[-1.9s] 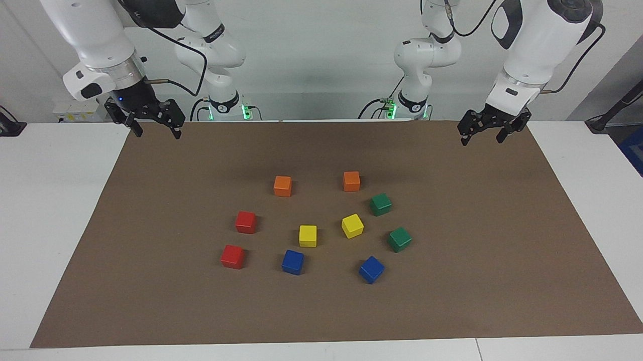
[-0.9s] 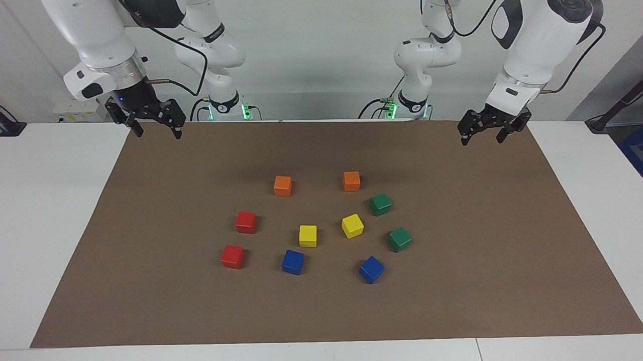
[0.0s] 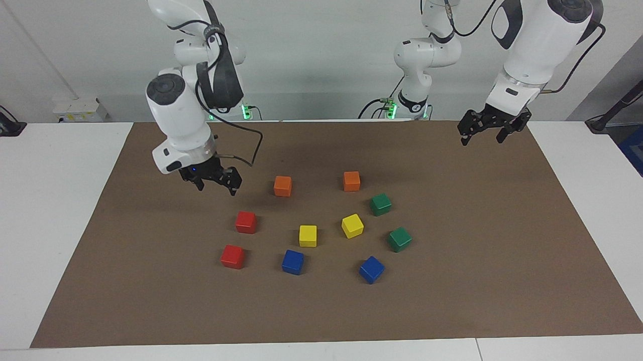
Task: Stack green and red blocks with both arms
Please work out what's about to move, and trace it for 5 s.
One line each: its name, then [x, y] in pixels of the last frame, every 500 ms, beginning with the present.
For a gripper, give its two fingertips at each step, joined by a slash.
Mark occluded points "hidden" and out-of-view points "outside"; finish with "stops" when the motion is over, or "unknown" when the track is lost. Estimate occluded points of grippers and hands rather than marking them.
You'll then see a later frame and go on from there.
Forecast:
red block: [246, 223] [246, 223] [246, 223] [246, 223] [246, 223] [238, 221] [194, 209] [173, 215] [177, 222] stops
green block: [381, 205] [381, 205] [381, 205] [381, 205] [381, 205] [381, 205] [381, 205] [398, 205] [459, 205] [478, 216] [474, 217]
robot's left gripper: [466, 143]/[499, 140] [465, 143]/[498, 140] [444, 149]/[476, 146] [395, 185]/[424, 180] [372, 205]/[397, 199] [368, 210]/[391, 201] [370, 210]/[390, 200] [388, 208]/[402, 202] [456, 205]/[472, 204] [470, 217]/[485, 216] [466, 218]/[481, 216]
robot's right gripper: [202, 189]/[232, 193] [225, 214]/[252, 221] [232, 220]/[259, 226] [231, 218]/[258, 224] [234, 219]/[256, 224] [236, 220]/[251, 224] [181, 206]/[198, 206] [166, 214]/[183, 212] [169, 221]/[186, 220] stops

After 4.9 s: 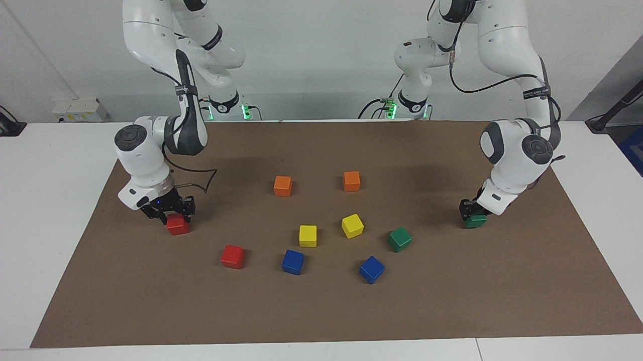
red block: [233, 257] [233, 257] [233, 257] [233, 257] [233, 257] [233, 257] [233, 257] [231, 256] [203, 236] [179, 221] [169, 215]
green block: [400, 239] [400, 239] [400, 239] [400, 239] [400, 239] [400, 239] [403, 237] [431, 222] [467, 213] [483, 208] [480, 207]
robot's left gripper: [466, 218]/[481, 217] [464, 217]/[479, 216] [463, 220]/[490, 216] [398, 237]/[422, 225] [398, 251]/[421, 237] [393, 251]/[415, 238] [395, 247]/[408, 240] [425, 230]/[440, 222] [481, 210]/[498, 209] [471, 212]/[488, 212] [471, 211]/[487, 210]
robot's right gripper: [166, 223]/[187, 221] [165, 214]/[198, 213] [198, 233]/[230, 237] [210, 251]/[240, 255] [211, 258]/[242, 262] [218, 263]/[247, 267] [220, 262]/[246, 266] [224, 259]/[241, 262] [209, 248]/[227, 247] [167, 220]/[185, 216] [163, 220]/[180, 215]

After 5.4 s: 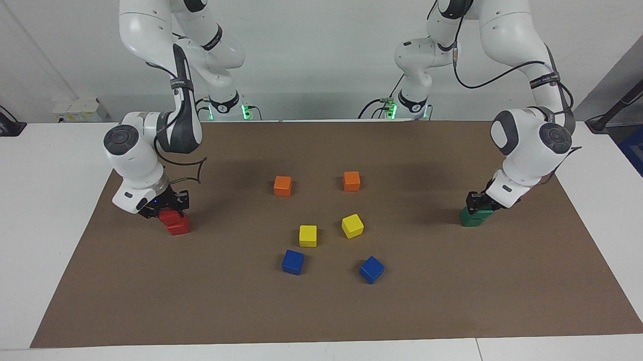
robot's left gripper: [472, 212]/[488, 212] [472, 213]/[488, 213] [473, 212]/[491, 211] [470, 209]/[498, 209] [483, 176]/[513, 175] [486, 144]/[518, 143] [480, 141]/[513, 142] [476, 150]/[508, 148] [483, 140]/[514, 137] stops
robot's right gripper: [163, 219]/[180, 215] [162, 221]/[180, 217] [164, 221]/[182, 217] [163, 221]/[181, 218] [157, 220]/[187, 215] [142, 206]/[176, 201] [128, 171]/[165, 168] [127, 136]/[164, 132] [134, 130]/[172, 128] [135, 128]/[172, 126] [129, 132]/[167, 130]

